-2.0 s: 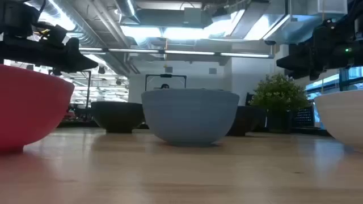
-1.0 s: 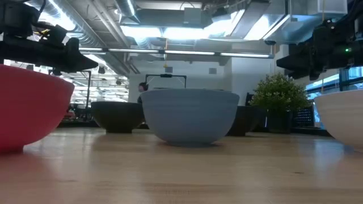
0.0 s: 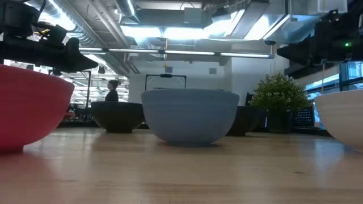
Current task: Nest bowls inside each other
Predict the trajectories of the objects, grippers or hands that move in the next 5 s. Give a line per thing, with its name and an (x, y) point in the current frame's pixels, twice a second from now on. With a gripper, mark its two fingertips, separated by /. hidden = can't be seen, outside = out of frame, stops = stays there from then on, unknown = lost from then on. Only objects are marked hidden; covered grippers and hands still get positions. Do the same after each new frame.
robot's left gripper: (97, 66)/(98, 65) (97, 66)/(98, 65) (97, 63)/(98, 63) (101, 45)/(101, 42) (115, 31)/(114, 24) (121, 42)/(120, 35) (121, 43)/(120, 36) (121, 43)/(120, 36) (120, 45)/(120, 38) stops
robot's right gripper: (276, 52)/(277, 53) (287, 16)/(286, 18) (270, 17)/(270, 29) (268, 4)/(265, 18) (266, 18)/(264, 30) (293, 35)/(286, 50) (341, 32)/(329, 53) outside/(348, 74) (353, 90)/(338, 97) (356, 104)/(341, 108) (350, 108)/(345, 109)

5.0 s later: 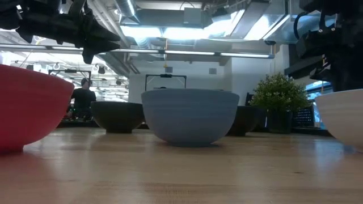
cream bowl: (362, 120) (354, 118) (313, 72) (262, 43) (225, 45) (203, 48) (189, 38) (188, 43) (190, 52) (192, 61) (190, 78)
robot's left gripper: (120, 47)/(120, 41) (120, 47)/(120, 41) (120, 47)/(120, 41) (120, 47)/(120, 41) (118, 52)/(119, 46) (118, 54)/(118, 48) (118, 54)/(118, 48) (118, 55)/(118, 48) (116, 60)/(116, 54) stops
robot's right gripper: (350, 108)/(345, 109) (342, 108)/(342, 108) (292, 74)/(292, 74) (243, 57)/(243, 57) (201, 50)/(201, 50) (195, 69)/(195, 69) (182, 56)/(182, 56) (180, 60)/(180, 60) (182, 67)/(182, 67) (181, 71)/(181, 71) (178, 86)/(178, 86)

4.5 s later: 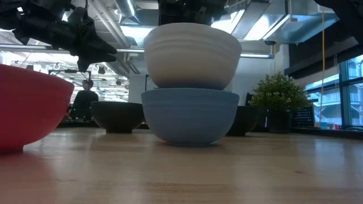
cream bowl: (192, 61) (190, 78) (188, 95) (186, 108) stops
robot's left gripper: (116, 60)/(116, 53) (115, 60)/(116, 54) (115, 61)/(116, 54) (115, 61)/(116, 54) (115, 61)/(116, 54) (115, 62)/(116, 56) (115, 62)/(115, 56) (113, 66)/(114, 60) stops
robot's right gripper: (181, 71)/(181, 71) (178, 86)/(178, 86) (177, 85)/(176, 86) (178, 84)/(176, 87) (186, 86)/(183, 89) (182, 67)/(180, 70) (190, 82)/(188, 84) (183, 96)/(181, 98) (179, 94)/(178, 96) (181, 106)/(180, 108) (178, 106)/(178, 107)

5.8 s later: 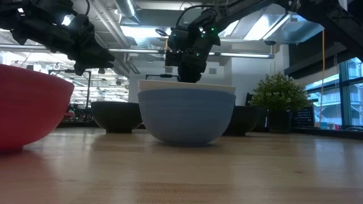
magenta bowl: hidden hidden hidden hidden hidden hidden (167, 74) (175, 45) (180, 26) (179, 40) (179, 58)
robot's left gripper: (113, 67)/(114, 61) (113, 67)/(114, 61) (113, 67)/(114, 61) (113, 67)/(114, 61) (113, 67)/(114, 61) (113, 67)/(114, 62) (113, 67)/(114, 62) (113, 68)/(114, 62) (112, 68)/(114, 62) (110, 73)/(112, 67) (107, 77)/(109, 72)
robot's right gripper: (177, 100)/(176, 101) (179, 101)/(179, 102) (185, 111)/(184, 112) (181, 111)/(181, 111) (183, 108)/(183, 108) (174, 82)/(174, 82) (170, 60)/(170, 60) (180, 20)/(180, 20) outside (183, 17)/(183, 17) (186, 34)/(186, 34)

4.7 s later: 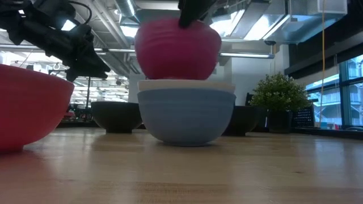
magenta bowl: (178, 53) (180, 62) (182, 71) (184, 76) stops
robot's right gripper: (182, 27)/(182, 27) (188, 38)/(188, 38) (190, 52)/(190, 52) (189, 50)/(188, 53) (187, 48)/(186, 51) (189, 29)/(188, 33) (213, 59)/(207, 63) (221, 27)/(218, 32) (236, 62)/(234, 65) (237, 85)/(237, 88) (236, 92)/(236, 95)

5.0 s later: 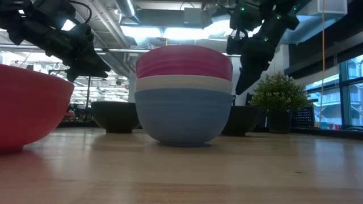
black bowl: (234, 120) (234, 120) (234, 120) (232, 120) (232, 119) (225, 100) (217, 63) (212, 34) (198, 20) (179, 16) (179, 24)
robot's right gripper: (236, 92)/(236, 95) (229, 100)/(230, 104) (230, 111)/(230, 113) (228, 111)/(228, 111) (228, 110)/(228, 110) (221, 90)/(221, 90) (209, 40)/(209, 40) (210, 1)/(210, 1) outside outside outside

